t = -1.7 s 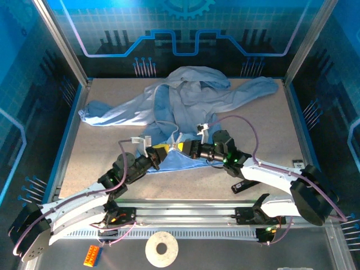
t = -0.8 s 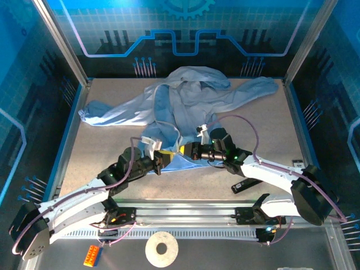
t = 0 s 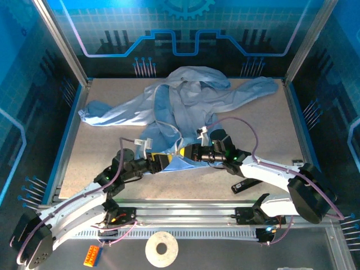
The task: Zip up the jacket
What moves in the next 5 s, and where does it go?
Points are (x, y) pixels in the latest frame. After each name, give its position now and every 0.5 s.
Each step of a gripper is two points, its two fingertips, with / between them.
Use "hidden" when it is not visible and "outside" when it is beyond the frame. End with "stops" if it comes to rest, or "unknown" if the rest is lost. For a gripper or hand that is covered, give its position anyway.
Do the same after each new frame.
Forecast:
robot's left gripper: (165, 155)/(171, 156) (173, 153)/(176, 154) (173, 154)/(174, 154) (174, 155)/(175, 155) (172, 153)/(174, 154) (174, 154)/(174, 155) (175, 162)/(175, 163) (172, 170)/(173, 170) (175, 166)/(175, 166) (174, 169)/(174, 169) (174, 170)/(174, 170)
robot's right gripper: (182, 151)/(182, 151) (182, 152)/(182, 152) (183, 152)/(183, 152) (183, 152)/(183, 152) (184, 152)/(184, 152) (183, 153)/(183, 153) (185, 157)/(185, 157) (187, 161)/(191, 161) (194, 163)/(195, 162) (185, 179)/(188, 173) (180, 178)/(183, 170)

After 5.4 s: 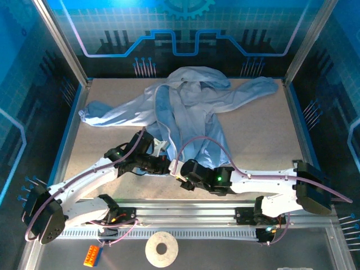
robot's left gripper: (174, 170)/(175, 170) (174, 170)/(174, 170) (173, 171)/(173, 171) (172, 171)/(173, 171) (172, 171)/(172, 171) (172, 172)/(172, 172) (169, 173)/(172, 174) (161, 173)/(168, 173) (164, 173)/(170, 173) (166, 173)/(166, 173) (164, 175)/(164, 175)
robot's right gripper: (179, 174)/(181, 171) (181, 172)/(181, 172) (181, 173)/(181, 173) (181, 172)/(181, 172) (181, 172)/(182, 169) (179, 172)/(180, 169) (179, 171)/(179, 171) (175, 172)/(175, 172) (173, 172)/(173, 172) (172, 172)/(172, 172) (170, 171)/(170, 171)

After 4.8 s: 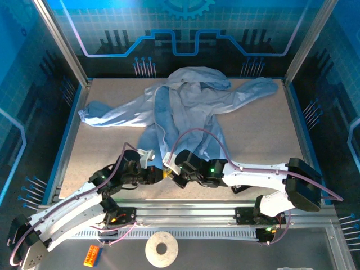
robot's left gripper: (165, 175)/(165, 175) (162, 176)/(163, 176) (164, 176)/(164, 176) (162, 175)/(163, 175) (163, 176)/(163, 176) (163, 176)/(163, 176) (163, 176)/(164, 176) (162, 177)/(163, 177) (160, 178)/(161, 178) (158, 177)/(159, 177) (157, 177)/(157, 177)
robot's right gripper: (171, 171)/(171, 171) (169, 168)/(169, 168) (172, 163)/(172, 163) (174, 158)/(174, 158) (174, 155)/(174, 155) (178, 151)/(178, 151) (184, 146)/(184, 146) (188, 144)/(188, 144) (191, 141)/(191, 141) (192, 136)/(192, 136) (193, 131)/(193, 131)

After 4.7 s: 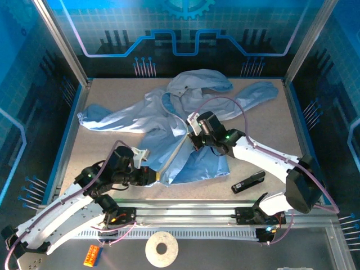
robot's left gripper: (158, 177)/(158, 177) (157, 177)/(157, 177) (155, 176)/(156, 176) (153, 176)/(154, 176) (151, 177)/(152, 177) (150, 177)/(151, 177) (150, 177)/(150, 177) (150, 177)/(150, 177) (149, 175)/(150, 175) (146, 176)/(147, 176) (145, 177)/(145, 177)
robot's right gripper: (192, 134)/(192, 134) (193, 130)/(193, 130) (192, 125)/(192, 125) (192, 121)/(192, 121) (191, 117)/(191, 117) (190, 110)/(190, 110) (191, 107)/(191, 107) (193, 102)/(193, 102) (194, 98)/(194, 98) (196, 92)/(196, 92) (199, 87)/(199, 87)

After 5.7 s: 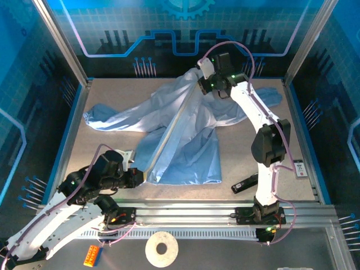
robot's left gripper: (144, 177)/(144, 177) (141, 177)/(142, 177) (139, 178)/(140, 178) (138, 179)/(138, 179) (137, 180)/(137, 180) (136, 181)/(137, 181) (133, 181)/(134, 181) stops
robot's right gripper: (201, 83)/(201, 83) (203, 80)/(203, 80) (203, 76)/(203, 76) (204, 75)/(204, 75) (207, 74)/(207, 74) (208, 72)/(208, 72) (209, 72)/(209, 72) (206, 80)/(206, 80) (205, 78)/(205, 78) (209, 74)/(209, 74) (209, 73)/(209, 73)

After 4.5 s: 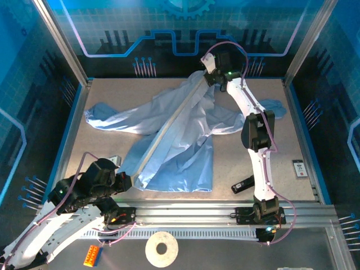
light blue hooded jacket: (180, 131) (180, 131) (182, 128) (188, 121) (192, 118) stops
robot's left gripper: (130, 182)/(131, 182) (131, 180)/(132, 180) (137, 179)/(137, 179) (148, 173)/(149, 173) (153, 165)/(154, 165) (148, 157)/(154, 156) (127, 145)/(146, 147) (113, 143)/(134, 142) (113, 140)/(134, 139) (112, 133)/(131, 131) (118, 128)/(137, 129)
robot's right gripper: (209, 74)/(209, 74) (209, 72)/(209, 72) (211, 72)/(211, 72) (219, 67)/(219, 67) (218, 68)/(230, 65) (218, 73)/(230, 68) (229, 105)/(246, 101) (240, 134)/(261, 132) (239, 139)/(260, 137) (239, 134)/(260, 133) (236, 129)/(255, 127)

